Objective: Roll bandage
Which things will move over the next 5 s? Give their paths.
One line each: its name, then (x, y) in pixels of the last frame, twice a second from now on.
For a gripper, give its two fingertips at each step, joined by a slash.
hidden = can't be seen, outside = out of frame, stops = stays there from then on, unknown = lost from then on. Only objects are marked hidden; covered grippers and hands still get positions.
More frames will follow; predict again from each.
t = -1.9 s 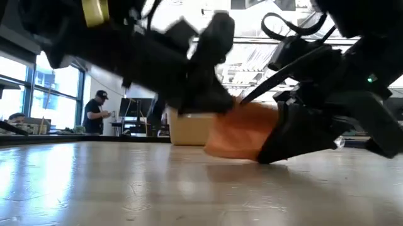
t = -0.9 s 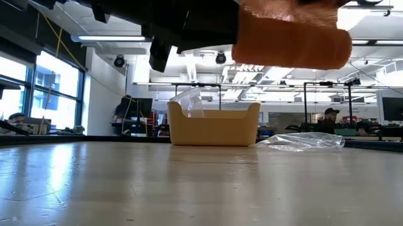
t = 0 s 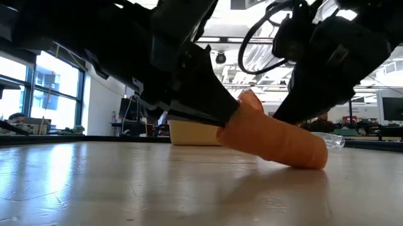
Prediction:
orange bandage roll: (274, 139) (274, 148) (273, 149) (273, 148) (273, 147) (277, 148) (281, 148) (282, 148) (283, 148) (298, 142) (360, 120)
robot's left gripper: (242, 122)/(242, 121) (232, 147)/(235, 147) (216, 159)/(224, 162) (193, 138)/(196, 138) (218, 103)/(221, 91) (259, 133)/(265, 131) (257, 141)/(264, 139) (262, 132)/(269, 130) (265, 128)/(272, 125) (256, 88)/(263, 82) (246, 83)/(251, 78)
robot's right gripper: (266, 130)/(266, 130) (270, 141)/(270, 141) (276, 143)/(276, 143) (271, 137)/(271, 137) (274, 141)/(274, 141) (283, 147)/(281, 148) (320, 63)/(297, 88) (290, 93)/(273, 109) (291, 96)/(268, 109) (286, 159)/(270, 156) (349, 153)/(344, 151)

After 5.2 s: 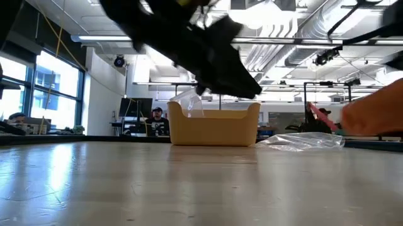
orange bandage roll: (385, 112) (395, 79) (396, 61) (376, 88) (333, 114) (322, 143) stops
clear plastic zip bag: (301, 142) (300, 142) (257, 135) (172, 131) (161, 134) (176, 131) (182, 135) (184, 145) (170, 144) (152, 143) (133, 143)
robot's left gripper: (253, 94)/(259, 90) (300, 131)/(306, 131) (240, 146)/(240, 146) (147, 130)/(146, 131) (154, 127)/(153, 127) (158, 120)/(158, 121) (158, 128)/(156, 129) (140, 95)/(132, 95) (115, 113)/(112, 120) (129, 83)/(128, 78) (113, 92)/(114, 95)
robot's right gripper: outside outside outside outside (331, 125)/(328, 126) (344, 153)/(328, 152) (344, 87)/(329, 95) (251, 107)/(247, 110) (234, 156)/(231, 156) (235, 149)/(233, 147) (204, 136)/(203, 137)

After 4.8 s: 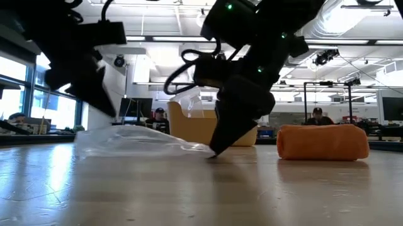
clear plastic zip bag: (141, 143) (121, 143) (120, 145) (120, 148) (144, 132) (174, 113) (173, 104) (172, 99) (169, 101) (167, 103) (165, 107)
robot's left gripper: (115, 112)/(115, 116) (121, 70)/(121, 63) (103, 147)/(105, 148) (101, 152)/(102, 155) (111, 112)/(112, 115) (160, 41)/(164, 41) (162, 58)/(164, 61) (181, 45)/(184, 44) (179, 40)/(183, 39) (181, 65)/(182, 63) (181, 58)/(182, 57)
robot's right gripper: (211, 159)/(211, 157) (212, 104)/(205, 104) (194, 148)/(182, 137) (180, 144)/(172, 131) (176, 135)/(176, 135) (196, 104)/(196, 104) (211, 95)/(211, 95) (203, 89)/(203, 89) (203, 90)/(203, 90) (196, 83)/(196, 83) (196, 100)/(196, 100)

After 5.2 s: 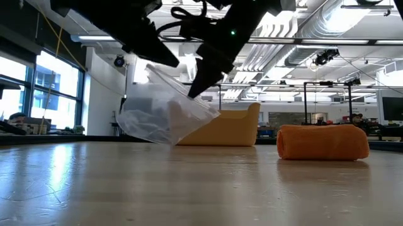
clear plastic zip bag: (165, 109) (172, 107) (163, 111) (166, 110) (170, 108) (172, 107) (169, 107) (169, 108) (173, 112) (174, 106) (176, 113)
robot's left gripper: (179, 63)/(180, 62) (167, 80)/(168, 81) (164, 88)/(164, 88) (165, 88)/(165, 88) (169, 83)/(169, 83) (178, 69)/(178, 69) (178, 69)/(179, 68) (188, 60)/(189, 53) (181, 94)/(182, 94) (175, 77)/(175, 78) (176, 72)/(176, 72)
robot's right gripper: (191, 97)/(191, 97) (186, 92)/(186, 92) (186, 92)/(186, 92) (205, 85)/(202, 84) (183, 72)/(182, 69) (191, 88)/(191, 82) (193, 90)/(193, 89) (193, 91)/(193, 91) (193, 92)/(193, 92) (198, 98)/(198, 98) (197, 83)/(195, 80)

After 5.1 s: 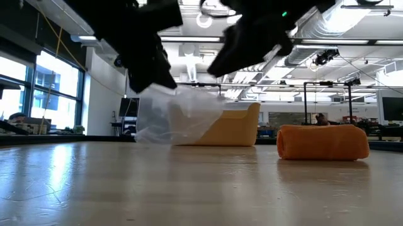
orange bandage roll: (322, 143) (322, 143) (322, 143) (300, 124) (263, 93) (239, 76) (232, 80) (223, 79) (212, 72) (208, 80) (214, 94)
clear plastic zip bag: (176, 115) (176, 123) (175, 128) (182, 126) (192, 119) (196, 109) (190, 95) (184, 82) (183, 72) (188, 85) (206, 92)
robot's left gripper: (176, 82)/(176, 82) (175, 100)/(175, 100) (175, 114)/(175, 114) (180, 113)/(180, 113) (196, 101)/(196, 101) (206, 79)/(206, 79) (216, 63)/(216, 63) (220, 61)/(220, 61) (223, 52)/(223, 52) (218, 57)/(218, 57) (213, 53)/(213, 53)
robot's right gripper: (208, 76)/(205, 73) (359, 91)/(338, 100) (356, 122)/(329, 123) (347, 139)/(327, 137) (285, 86)/(283, 87) (251, 86)/(252, 86) (253, 106)/(254, 106) (239, 96)/(240, 97) (222, 70)/(223, 74) (219, 67)/(222, 80) (237, 46)/(237, 61)

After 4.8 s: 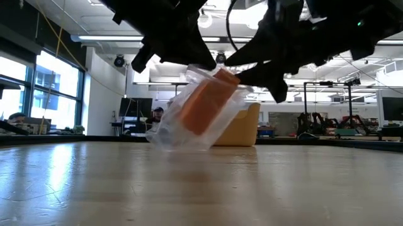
orange bandage roll: (209, 102) (222, 82) (215, 97) (196, 130) (189, 142) (202, 143) (225, 146) (234, 147) (231, 140) (229, 134) (241, 120)
clear plastic zip bag: (197, 110) (220, 65) (217, 79) (199, 117) (191, 136) (202, 141) (210, 146) (211, 147) (214, 135) (217, 124) (236, 106)
robot's left gripper: (214, 66)/(214, 66) (210, 17)/(210, 17) (209, 26)/(209, 26) (197, 47)/(197, 46) (192, 74)/(199, 68) (177, 132)/(182, 129) (187, 145)/(187, 139) (207, 92)/(210, 85) (186, 110)/(191, 105) (177, 75)/(182, 71) (222, 16)/(229, 4)
robot's right gripper: (224, 66)/(227, 81) outside (271, 47)/(265, 50) (263, 34)/(263, 34) (268, 50)/(268, 51) (228, 115)/(231, 118) (257, 90)/(255, 95) (244, 99)/(245, 113) (218, 121)/(218, 138) (202, 117)/(202, 118) (236, 25)/(236, 25)

